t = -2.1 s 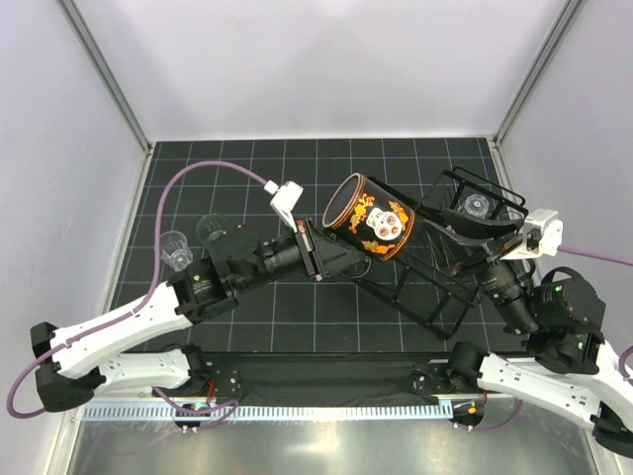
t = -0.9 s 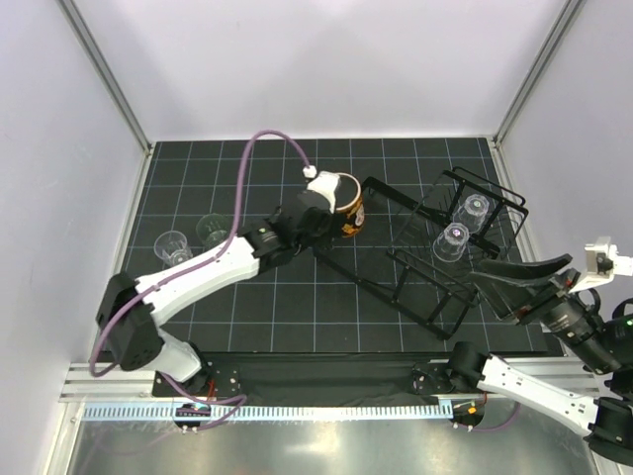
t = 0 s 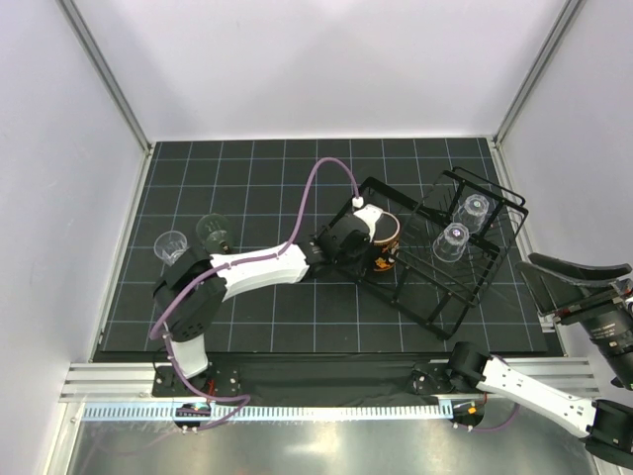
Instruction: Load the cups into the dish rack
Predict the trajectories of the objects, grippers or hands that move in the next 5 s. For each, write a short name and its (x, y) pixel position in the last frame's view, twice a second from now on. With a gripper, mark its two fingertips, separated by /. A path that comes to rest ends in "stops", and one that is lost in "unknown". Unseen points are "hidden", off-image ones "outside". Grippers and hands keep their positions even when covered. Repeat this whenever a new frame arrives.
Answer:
black mug with skull pattern: (379, 242) (382, 240) (385, 237) (387, 236) (388, 230) (387, 228) (386, 228) (388, 229) (400, 231) (412, 234) (414, 236)
robot's left gripper: (365, 259)/(368, 261) (368, 257)/(371, 259) (373, 255)/(376, 256) (373, 253)/(376, 255) (375, 245)/(382, 249) (358, 246)/(377, 254) (342, 215)/(347, 215) (354, 221)/(361, 221) (372, 238)/(380, 238) (383, 251)/(394, 251) (345, 237)/(362, 238)
robot's right gripper: (515, 258)/(526, 251) (521, 255)/(532, 249) (522, 254)/(533, 249) (524, 253)/(536, 248) (528, 253)/(539, 248) (530, 253)/(541, 248) (526, 253)/(538, 248) (512, 252)/(526, 247) (510, 252)/(524, 247) stops

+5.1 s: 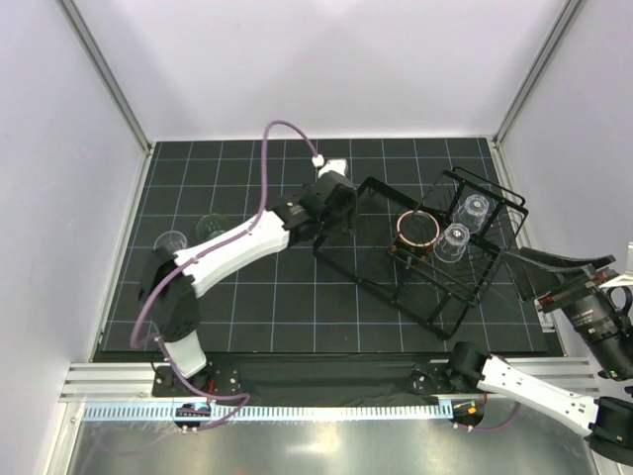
gray mug: (215, 235) hidden hidden (215, 235) (215, 235) (216, 235) (228, 245) (243, 267) (259, 297) stops
robot's left gripper: (337, 224)/(356, 225) (261, 229)/(285, 225) (213, 243)/(232, 234) (222, 224)/(233, 218) (225, 219)/(236, 214) (228, 223)/(235, 220) (236, 231)/(236, 231) (283, 269)/(283, 269) (273, 294)/(281, 292) (248, 278)/(272, 269) (190, 279)/(214, 263)
robot's right gripper: (500, 250)/(515, 246) (435, 245)/(456, 237) (373, 252)/(392, 239) (381, 255)/(399, 242) (395, 256)/(413, 243) (400, 256)/(419, 243) (407, 254)/(427, 242) (381, 259)/(401, 247) (358, 263)/(377, 250) (341, 242)/(363, 230) (286, 271)/(307, 255)

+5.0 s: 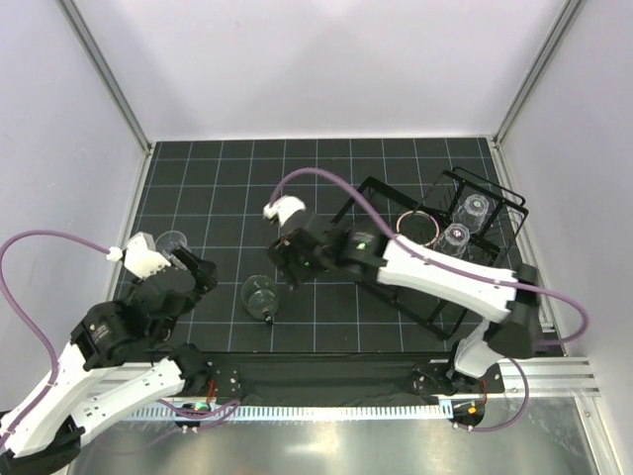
gray mug: (260, 299) (260, 299) (260, 299) (267, 293) (297, 253) (351, 252) (367, 246) (367, 240) (371, 242) (380, 243) (335, 187)
robot's left gripper: (190, 279)/(213, 264) (186, 287)/(207, 271) (185, 290)/(205, 274) (186, 289)/(211, 272) (200, 265)/(221, 254) (305, 250)/(322, 254) (334, 261)/(337, 272) (362, 269)/(359, 284) (380, 269)/(377, 278) (384, 277)/(384, 278) (338, 214)/(340, 214)
robot's right gripper: (283, 275)/(305, 259) (265, 289)/(286, 274) (267, 292)/(277, 285) (280, 288)/(281, 287) (327, 225)/(328, 225) (379, 236)/(379, 236) (389, 230)/(390, 230) (384, 226)/(384, 226) (383, 224)/(384, 224) (391, 236)/(402, 227) (450, 246)/(473, 244)

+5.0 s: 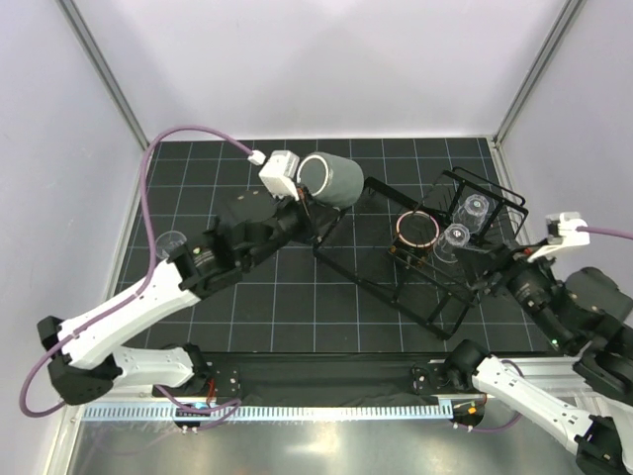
black mug with skull pattern: (414, 237) (414, 237) (414, 237) (433, 248) (442, 254) stops
gray mug: (330, 182) (356, 211) (376, 223) (392, 232) (398, 235) (398, 234) (395, 233) (391, 232) (388, 231) (384, 228) (383, 228)
robot's left gripper: (335, 212)/(338, 212) (345, 230)/(347, 231) (370, 237)/(372, 238) (388, 249)/(390, 249) (399, 257)/(401, 258) (398, 257)/(400, 257) (391, 255)/(393, 256) (387, 254)/(390, 254) (384, 252)/(386, 252) (375, 251)/(383, 253) (363, 255)/(380, 258)
robot's right gripper: (454, 246)/(479, 245) (476, 257)/(507, 257) (479, 261)/(511, 262) (480, 269)/(510, 269) (470, 268)/(503, 267) (462, 262)/(504, 261) (477, 255)/(519, 256) (471, 262)/(513, 259) (471, 263)/(512, 258) (467, 262)/(509, 257) (464, 262)/(506, 256)

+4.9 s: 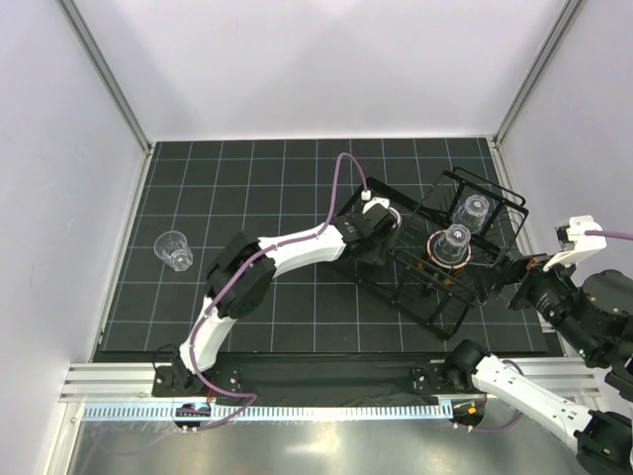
clear faceted tumbler: (173, 250) (173, 250) (173, 250) (173, 250) (173, 251) (174, 251) (183, 252) (220, 262) (268, 287) stops
robot's left gripper: (364, 255)/(381, 258) (342, 238)/(363, 240) (246, 232)/(269, 224) (167, 275)/(186, 254) (154, 281)/(167, 256) (159, 275)/(167, 256) (171, 265)/(171, 264) (221, 271)/(221, 271) (254, 296)/(259, 293) (240, 290)/(256, 277) (223, 289)/(237, 275)
robot's right gripper: (465, 262)/(506, 256) (453, 263)/(494, 257) (430, 259)/(469, 249) (418, 258)/(456, 246) (417, 260)/(454, 248) (418, 261)/(455, 248) (416, 260)/(453, 247) (387, 256)/(422, 242) (330, 268)/(361, 246) (303, 262)/(330, 244) (281, 279)/(301, 265)

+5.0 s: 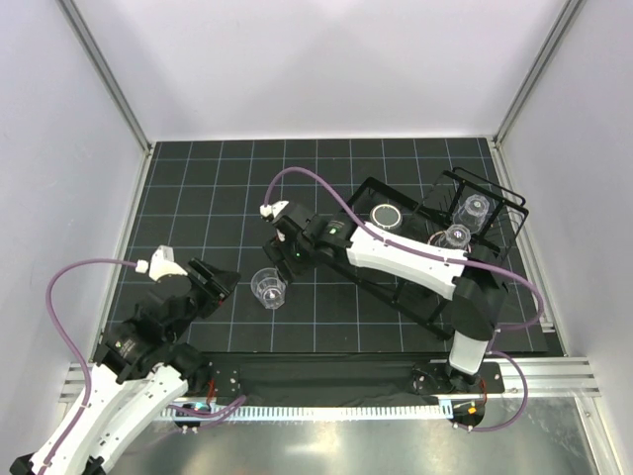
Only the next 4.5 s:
clear faceted tumbler: (269, 288) (268, 289) (267, 292) (281, 280) (315, 239) (342, 223) (351, 224) (350, 228) (343, 230) (324, 228)
robot's left gripper: (223, 288)/(238, 274) (221, 293)/(236, 278) (222, 293)/(237, 278) (227, 287)/(241, 271) (273, 254)/(283, 239) (330, 236)/(325, 218) (344, 226)/(332, 206) (353, 224)/(344, 208) (349, 226)/(344, 211) (298, 208)/(315, 200)
robot's right gripper: (281, 278)/(302, 264) (277, 288)/(291, 278) (279, 284)/(282, 282) (293, 272)/(293, 271) (336, 222)/(336, 222) (367, 207)/(367, 207) (375, 217)/(375, 216) (374, 220)/(374, 220) (362, 231)/(385, 213) (405, 228)/(435, 216)

